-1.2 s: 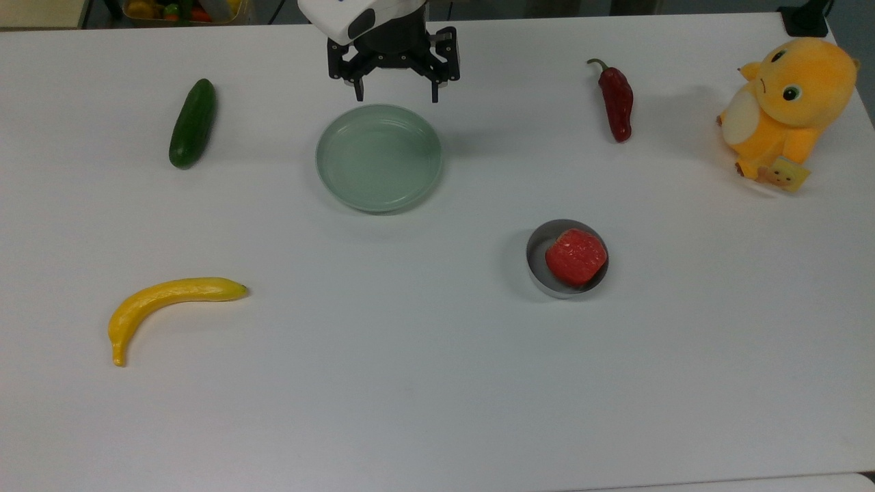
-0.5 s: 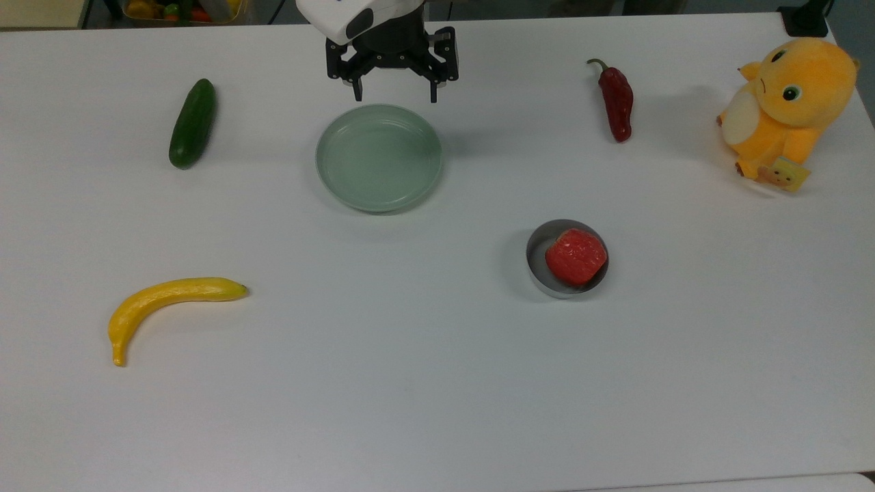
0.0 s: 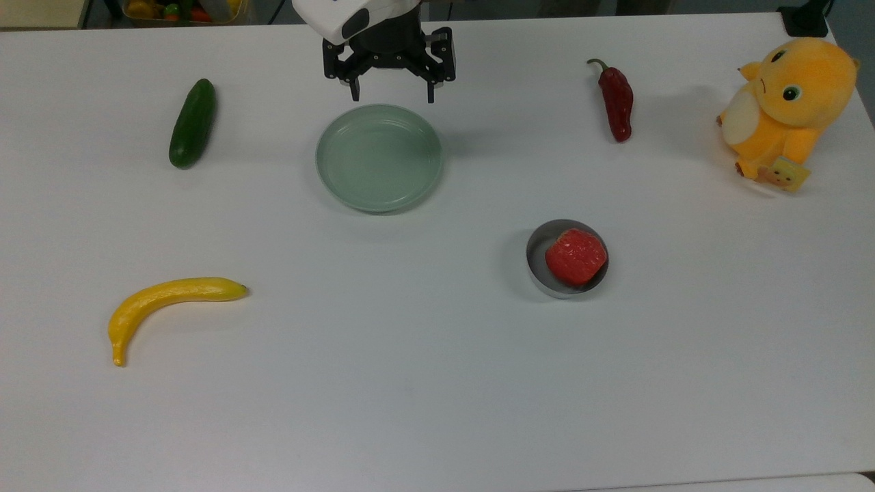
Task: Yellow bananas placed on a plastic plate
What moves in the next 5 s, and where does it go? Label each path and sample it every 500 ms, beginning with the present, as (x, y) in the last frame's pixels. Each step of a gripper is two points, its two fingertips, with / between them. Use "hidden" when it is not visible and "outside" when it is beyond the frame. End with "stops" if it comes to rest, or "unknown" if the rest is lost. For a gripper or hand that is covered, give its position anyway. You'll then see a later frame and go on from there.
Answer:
yellow banana: (165, 302) (165, 302) (165, 302) (165, 302) (165, 302) (165, 302) (165, 302) (166, 303) (162, 301) (191, 268) (277, 202)
gripper: (360, 96)/(428, 97) (355, 95)/(423, 98) (297, 106)/(360, 126) (196, 155)/(238, 195) (165, 188)/(189, 238) (162, 234)/(175, 286) (163, 252)/(176, 303) (176, 274)/(186, 311) (174, 292)/(178, 307) (189, 264)/(196, 278) (270, 192)/(283, 202)

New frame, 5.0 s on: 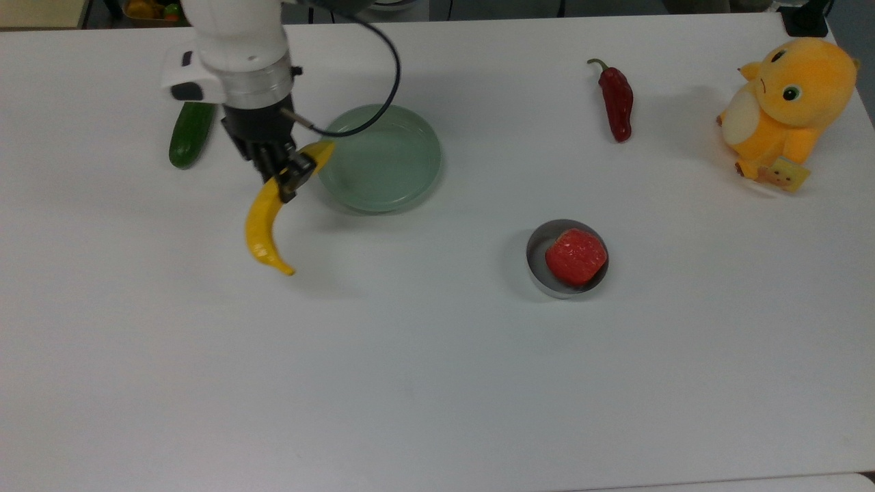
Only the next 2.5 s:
yellow banana: (278, 202) (358, 159) (382, 159) stops
gripper: (270, 192)/(283, 201) (357, 140)/(373, 145) (365, 136)/(392, 142) (348, 130)/(406, 143) (330, 104)/(394, 118) (337, 83)/(405, 95)

